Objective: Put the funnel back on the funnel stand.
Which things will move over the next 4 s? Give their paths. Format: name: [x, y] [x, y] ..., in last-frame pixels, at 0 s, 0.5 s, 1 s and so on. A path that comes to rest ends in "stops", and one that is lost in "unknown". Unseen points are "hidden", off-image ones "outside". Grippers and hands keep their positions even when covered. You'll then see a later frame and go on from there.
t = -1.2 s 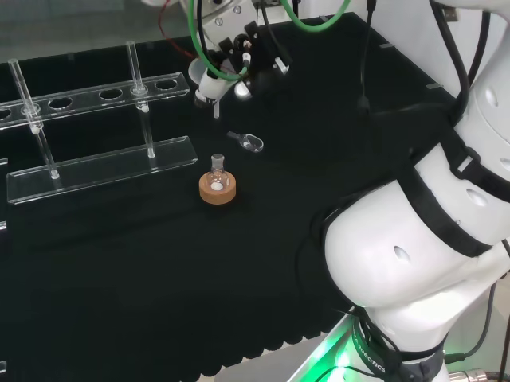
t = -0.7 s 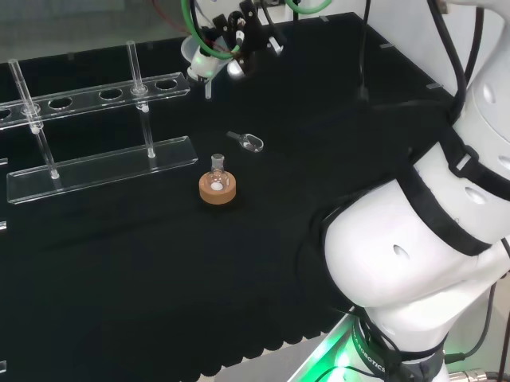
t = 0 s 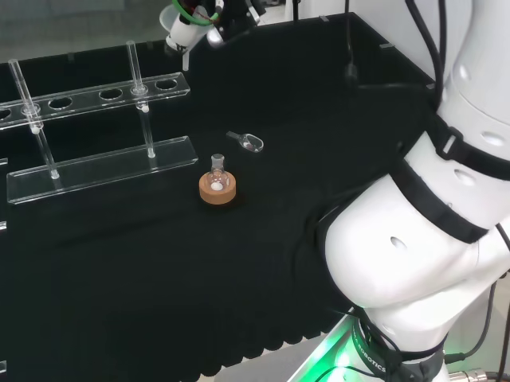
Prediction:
translucent plastic funnel: [180, 30] [169, 25] [165, 33] [163, 44] [163, 59] [164, 74] [163, 78] stops
robot's hand: [189, 28] [177, 25] [169, 31] [170, 41] [169, 50] [162, 57] [155, 63] [162, 54] [179, 39]

